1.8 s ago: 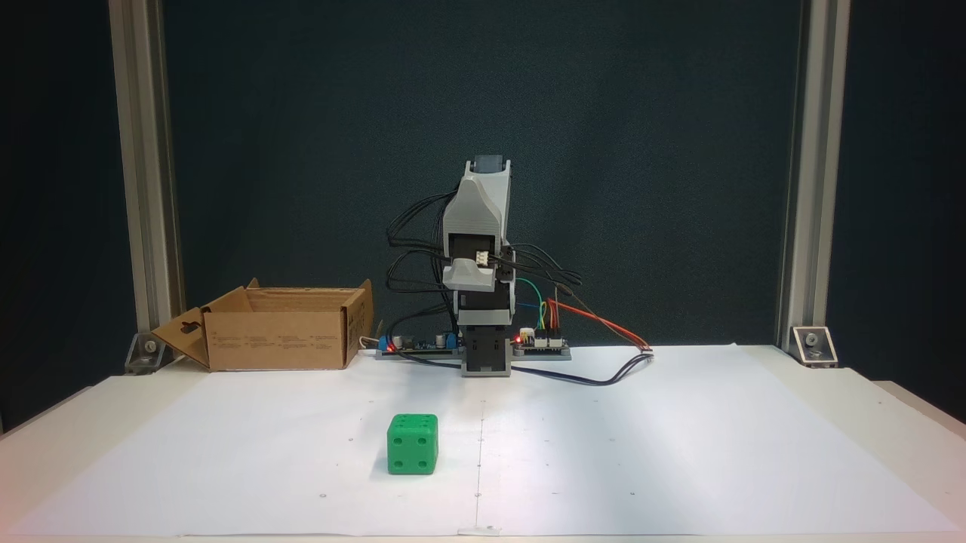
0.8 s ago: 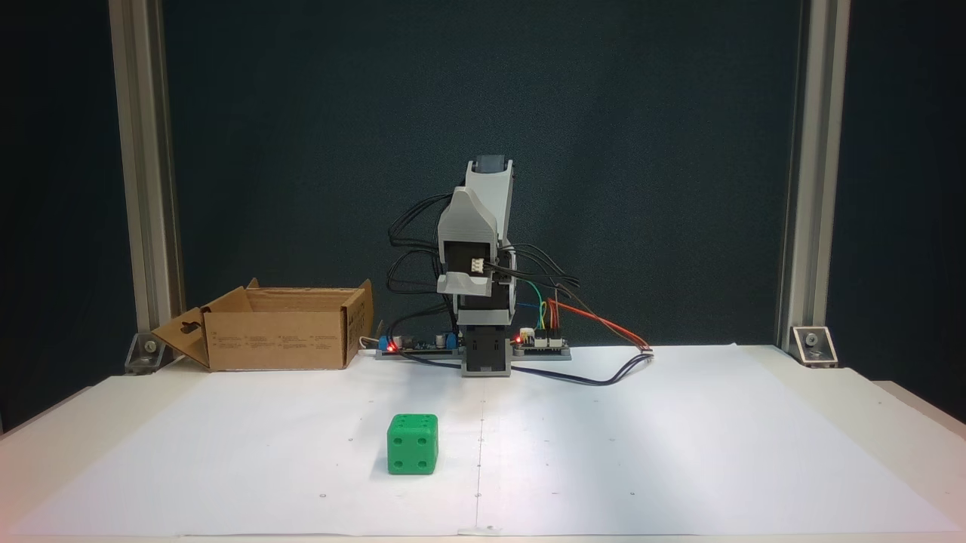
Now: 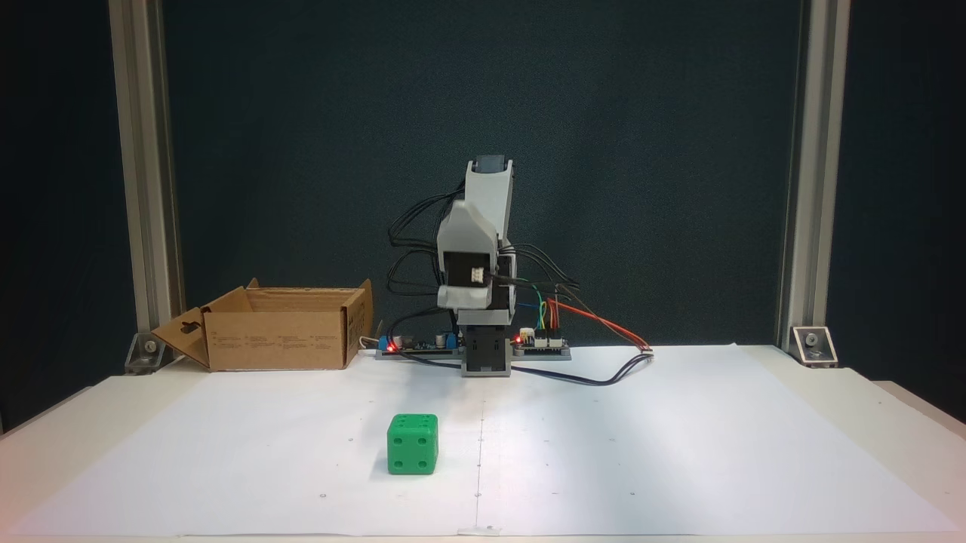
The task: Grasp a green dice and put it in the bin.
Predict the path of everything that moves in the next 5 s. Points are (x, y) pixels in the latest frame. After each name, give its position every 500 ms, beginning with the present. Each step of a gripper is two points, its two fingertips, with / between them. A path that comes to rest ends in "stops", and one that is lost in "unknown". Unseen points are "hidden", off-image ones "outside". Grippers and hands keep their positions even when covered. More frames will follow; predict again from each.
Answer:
grey robot gripper: (459, 202)/(448, 300) (442, 288)/(453, 371) (465, 348)/(469, 341) (441, 323)/(449, 322) (417, 297)/(428, 302) (398, 289)/(411, 297) (394, 347)/(406, 340) (388, 368)/(405, 353) (382, 388)/(407, 370) (393, 407)/(414, 385) (402, 431)/(420, 405)

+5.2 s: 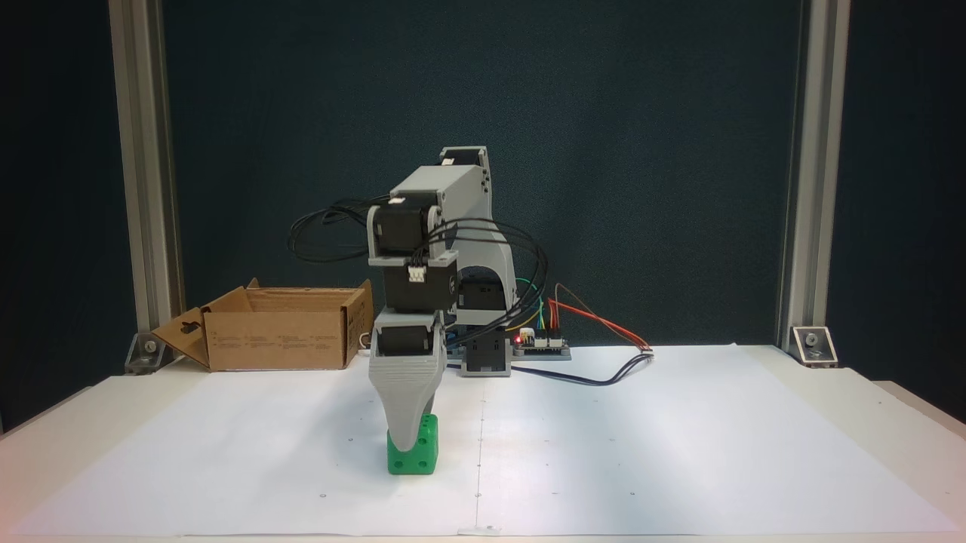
green dice: (412, 445) (412, 445) (412, 445) (412, 445) (416, 443) (397, 373) (372, 287) (306, 264) (287, 294) (296, 314) hidden
grey robot gripper: (403, 448)/(421, 422) (402, 460)/(422, 433) (401, 467)/(423, 440) (399, 471)/(423, 443) (405, 468)/(423, 445) (381, 394)/(405, 378) (349, 302)/(383, 294) (277, 271)/(325, 275) (256, 298)/(309, 302) (272, 317)/(318, 320) (232, 278)/(300, 291)

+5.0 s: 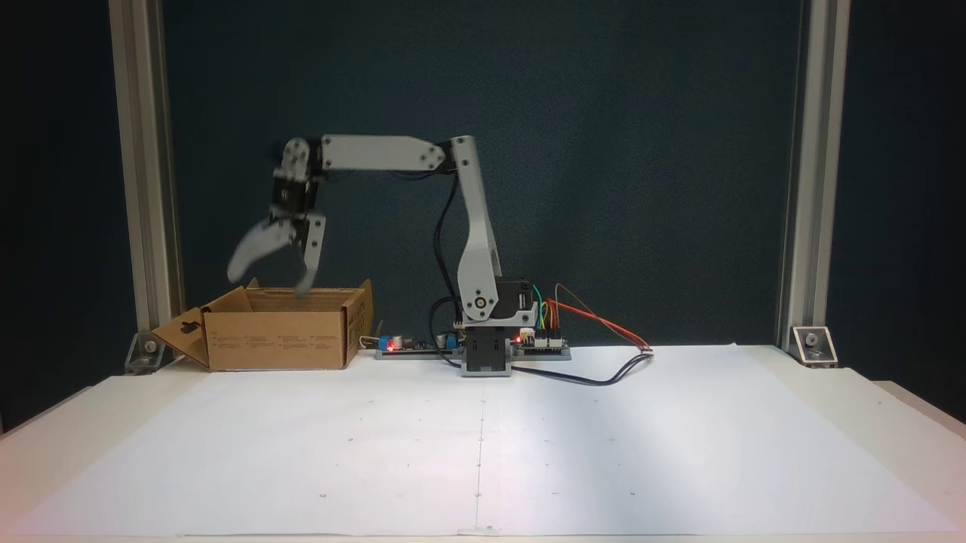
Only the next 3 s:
grey robot gripper: (232, 278)/(300, 291) (220, 193)/(285, 244) (309, 196)/(353, 267) (398, 199)/(420, 290) (453, 198)/(458, 299) (459, 191)/(452, 288) (462, 187)/(448, 282)

